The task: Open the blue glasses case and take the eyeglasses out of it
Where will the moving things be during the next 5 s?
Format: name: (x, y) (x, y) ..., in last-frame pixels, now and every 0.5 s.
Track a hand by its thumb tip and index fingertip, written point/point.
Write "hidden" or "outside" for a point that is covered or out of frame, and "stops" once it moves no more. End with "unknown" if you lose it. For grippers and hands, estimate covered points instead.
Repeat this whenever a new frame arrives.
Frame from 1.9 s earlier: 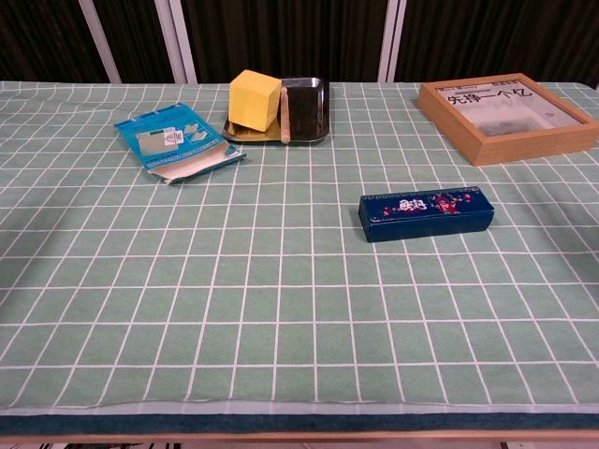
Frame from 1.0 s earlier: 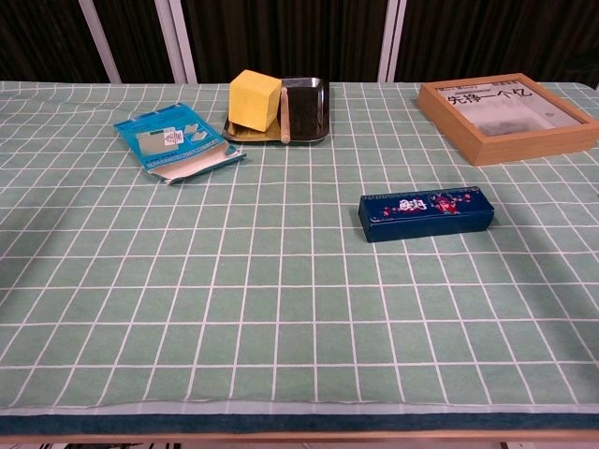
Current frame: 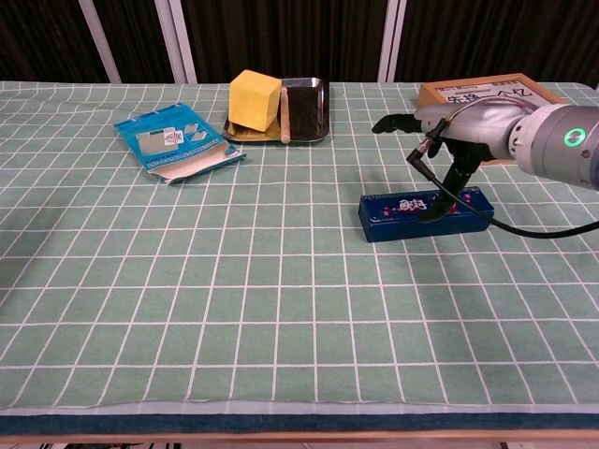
blue glasses case: (426, 214) (426, 214) (426, 214) (426, 214) (426, 214) (426, 213) (425, 213) (425, 212) (425, 211) (425, 212) (422, 200)
right robot hand: (420, 218)/(373, 130) (417, 229)/(381, 169) (411, 230)/(383, 184) (408, 230)/(384, 187) (404, 230)/(381, 192) (401, 229)/(381, 193) (401, 227)/(378, 188) (404, 226)/(378, 188) (408, 224)/(379, 192) (411, 220)/(384, 193) (398, 176)/(373, 146)

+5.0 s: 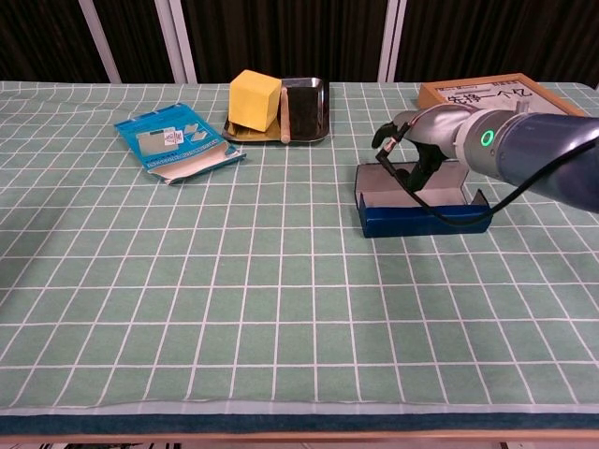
blue glasses case: (422, 200) (421, 201) (420, 202) (419, 204) (409, 211) (401, 229) (416, 242) (456, 248) (485, 245) (493, 242) (497, 239)
wire-rimmed eyeglasses: hidden hidden hidden hidden hidden hidden (437, 232) (463, 228) (479, 221) stops
right robot hand: (398, 176)/(373, 146) (424, 186)/(394, 138) (435, 212)/(405, 158) (423, 248)/(396, 202) (414, 269)/(385, 226) (429, 286)/(398, 254) (486, 297)/(457, 268) (537, 279)/(508, 255) (559, 252)/(529, 225) (552, 242)/(525, 215) (549, 236)/(523, 210)

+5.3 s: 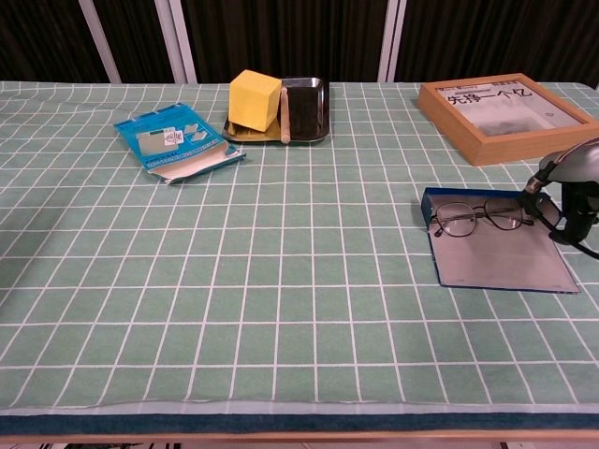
right robot hand: (549, 236)/(524, 210) (546, 231)/(521, 207) (539, 214)/(511, 174) (515, 193)/(498, 162) (492, 186)/(484, 171) (488, 192)/(481, 183) (493, 197)/(486, 190) (497, 198)/(489, 192) (498, 199)/(492, 194) (497, 200)/(492, 195) (493, 194)/(487, 189)

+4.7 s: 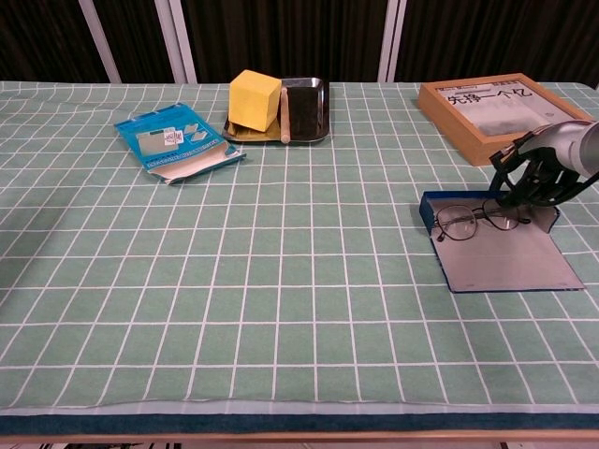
blue glasses case: (499, 240) (489, 231) (469, 207) (453, 206) (439, 201) (419, 188) (394, 167) (381, 142) (386, 150) stops
wire-rimmed eyeglasses: (480, 219) (473, 210) (461, 183) (467, 218) (466, 235) (447, 226) (431, 225) stops
right robot hand: (496, 201)/(491, 195) (490, 190)/(484, 185) (480, 166)/(471, 160) (463, 169)/(454, 160) (450, 165)/(441, 154) (430, 152)/(422, 141) (407, 132)/(401, 119) (397, 107)/(393, 94) (402, 110)/(408, 80) (433, 114)/(450, 58) outside

